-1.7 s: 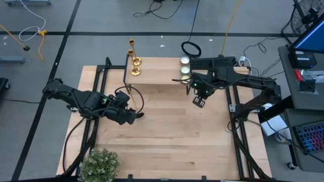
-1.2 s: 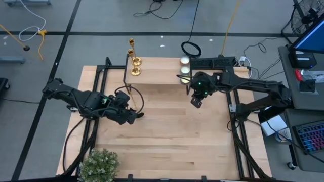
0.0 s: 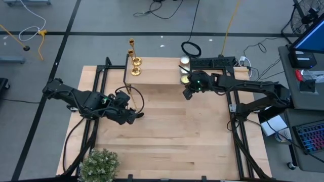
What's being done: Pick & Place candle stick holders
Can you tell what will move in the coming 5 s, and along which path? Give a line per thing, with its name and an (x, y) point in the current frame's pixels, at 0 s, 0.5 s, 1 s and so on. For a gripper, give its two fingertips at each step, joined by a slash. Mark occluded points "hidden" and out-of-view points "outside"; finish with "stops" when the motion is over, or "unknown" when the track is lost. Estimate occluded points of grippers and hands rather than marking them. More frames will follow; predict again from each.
robot's left gripper: (129, 104)/(136, 110) (129, 104)/(136, 110) (128, 104)/(135, 110) (128, 106)/(135, 111) (129, 112)/(138, 113) (132, 107)/(141, 107) (131, 110)/(140, 109) (131, 103)/(139, 101) (129, 98)/(137, 97) (132, 100)/(137, 99) (130, 105)/(138, 104)
robot's right gripper: (185, 86)/(185, 86) (185, 85)/(185, 85) (184, 89)/(184, 89) (174, 104)/(174, 104) (175, 108)/(175, 106) (183, 114)/(183, 109) (186, 118)/(186, 112) stops

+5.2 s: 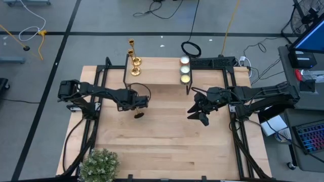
tall gold candlestick holder: (134, 103) (134, 103) (133, 104) (134, 103) (140, 103) (140, 103) (141, 104) (141, 104) (143, 105) (145, 108) (148, 111)
robot's left gripper: (131, 106)/(139, 105) (136, 112)/(142, 111) (135, 113)/(142, 112) (134, 112)/(139, 111) (139, 111)/(139, 111) (139, 113)/(139, 113) (137, 111)/(142, 110) (138, 110)/(141, 110) (140, 113)/(143, 113) (143, 116)/(144, 116) (150, 125)/(150, 125)

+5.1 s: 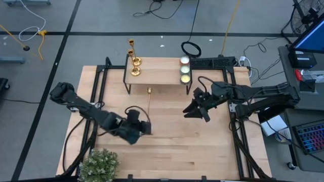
tall gold candlestick holder: (148, 111) (160, 109) (172, 106) (180, 105) (180, 105) (180, 106) (181, 110) (182, 114) (183, 115) (183, 114) (170, 108)
robot's left gripper: (151, 125)/(151, 125) (167, 108)/(167, 108) (175, 112)/(175, 112) (183, 115)/(183, 115) (182, 117)/(182, 118) (182, 116)/(183, 118) (184, 109)/(185, 111) (183, 109)/(184, 110) (184, 109)/(184, 110) (184, 109)/(184, 109) (180, 110)/(180, 110)
robot's right gripper: (184, 116)/(183, 112) (182, 99)/(177, 96) (178, 93)/(175, 90) (179, 93)/(175, 90) (177, 92)/(177, 91) (177, 94)/(177, 94) (177, 102)/(177, 102) (177, 105)/(177, 105) (177, 104)/(177, 104) (176, 103)/(176, 103) (179, 101)/(177, 97)

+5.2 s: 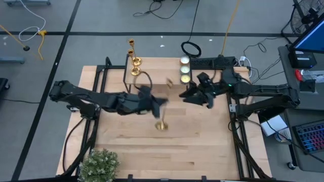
tall gold candlestick holder: (165, 106) (138, 81) (133, 75) (130, 77) (131, 73) (133, 69) (137, 67) (142, 67) (153, 68) (164, 72) (166, 80)
robot's left gripper: (170, 100)/(170, 100) (137, 73)/(137, 74) (133, 71)/(134, 71) (129, 72)/(130, 72) (126, 67)/(127, 67) (129, 64)/(130, 64) (136, 62)/(137, 62) (141, 61)/(142, 61) (154, 56)/(154, 56) (166, 66)/(167, 66) (169, 72)/(169, 72)
robot's right gripper: (182, 101)/(179, 97) (192, 100)/(186, 96) (189, 102)/(185, 97) (186, 107)/(183, 104) (183, 107)/(181, 103) (182, 107)/(180, 102) (182, 107)/(180, 103) (182, 108)/(180, 104) (182, 108)/(180, 104) (183, 109)/(181, 105) (186, 87)/(184, 82)

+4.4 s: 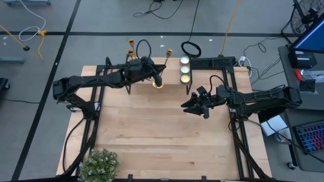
tall gold candlestick holder: (163, 70) (166, 79) (168, 88) (170, 93) (171, 94) (171, 95) (171, 96) (169, 94) (165, 90) (162, 88) (159, 87)
robot's left gripper: (165, 65)/(165, 65) (169, 69)/(169, 69) (172, 84)/(171, 84) (173, 89)/(173, 89) (173, 90)/(173, 90) (173, 90)/(173, 90) (174, 91)/(174, 91) (173, 89)/(173, 90) (173, 89)/(172, 90) (166, 83)/(166, 84) (156, 75)/(157, 75)
robot's right gripper: (183, 110)/(181, 106) (185, 89)/(183, 84) (180, 90)/(178, 85) (179, 89)/(176, 83) (176, 89)/(173, 83) (173, 88)/(170, 83) (172, 87)/(171, 84) (168, 86)/(168, 86) (166, 85)/(166, 84) stops

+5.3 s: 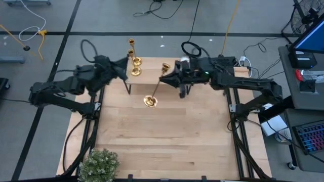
tall gold candlestick holder: (157, 86) (151, 80) (144, 73) (140, 67) (141, 67) (142, 67) (142, 68) (140, 68) stops
robot's left gripper: (129, 58)/(130, 58) (124, 65)/(124, 65) (122, 67)/(122, 67) stops
robot's right gripper: (160, 79)/(160, 79) (144, 60)/(144, 60) (137, 63)/(137, 63) (138, 61)/(138, 61) (140, 61)/(140, 61) (141, 63)/(141, 62) (141, 62)/(141, 62) (139, 63)/(139, 63) stops

